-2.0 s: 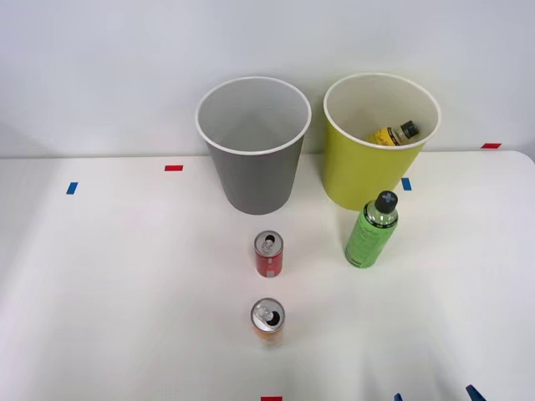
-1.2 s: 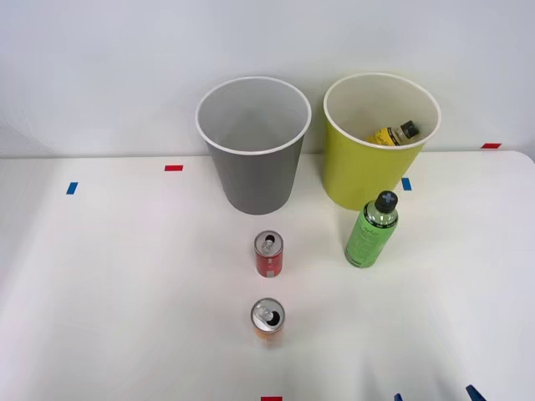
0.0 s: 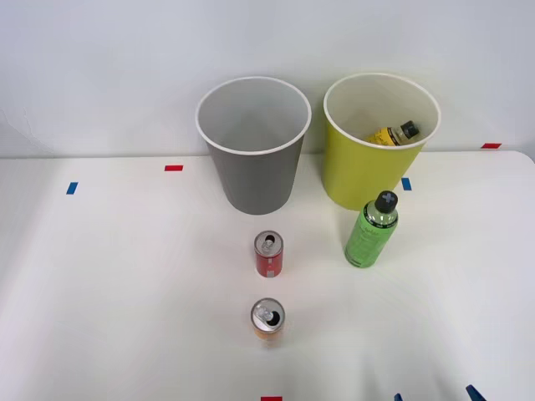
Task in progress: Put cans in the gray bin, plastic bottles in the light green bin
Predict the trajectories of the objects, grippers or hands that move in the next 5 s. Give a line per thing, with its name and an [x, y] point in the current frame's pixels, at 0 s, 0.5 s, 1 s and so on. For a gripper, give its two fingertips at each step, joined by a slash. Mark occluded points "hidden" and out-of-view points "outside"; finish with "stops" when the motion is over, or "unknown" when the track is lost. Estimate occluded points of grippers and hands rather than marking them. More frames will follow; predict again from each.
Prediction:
green plastic bottle with black cap: [371, 231] [371, 231] [371, 231] [371, 231] [371, 231] [371, 231] [371, 231] [374, 231] [377, 230] [385, 221] [382, 184]
robot's right gripper: [401, 399]/[468, 391] [402, 399]/[467, 394] [401, 342]/[462, 342] [379, 300]/[437, 299] [361, 259]/[414, 259] [352, 234]/[404, 233] [350, 222]/[402, 220] [359, 217]/[394, 216] [372, 215]/[379, 215] [380, 206]/[389, 206] [376, 168]/[385, 168]

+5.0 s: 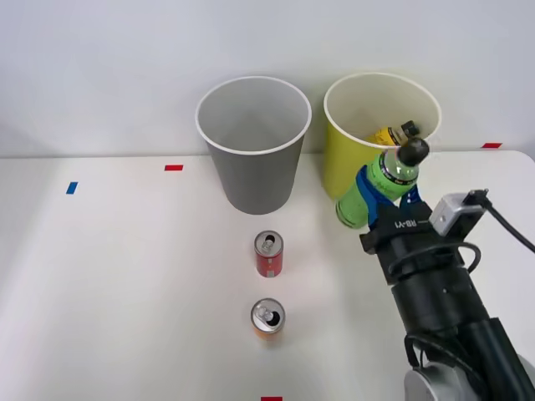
green plastic bottle with black cap: [382, 184] [397, 107] [410, 60] [414, 36] [406, 39] [389, 123] [388, 133] stops
robot's right gripper: [376, 168]/[385, 168] [391, 89]/[400, 91] [414, 32]/[423, 35] [416, 12]/[424, 15] [399, 16]/[426, 21] [378, 28]/[427, 36] [409, 87]/[464, 92] [434, 154]/[494, 159] [425, 229]/[484, 232] [422, 272]/[478, 274] [410, 280]/[465, 281]

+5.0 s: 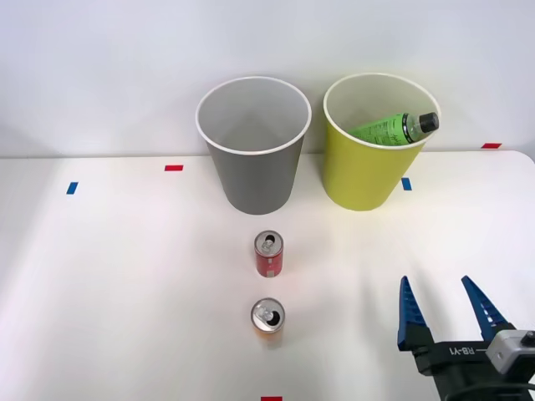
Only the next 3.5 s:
robot's right gripper: [410, 280]/[465, 281] [404, 290]/[455, 295] [389, 314]/[443, 314] [371, 340]/[427, 336] [374, 356]/[431, 354] [375, 368]/[432, 366] stops

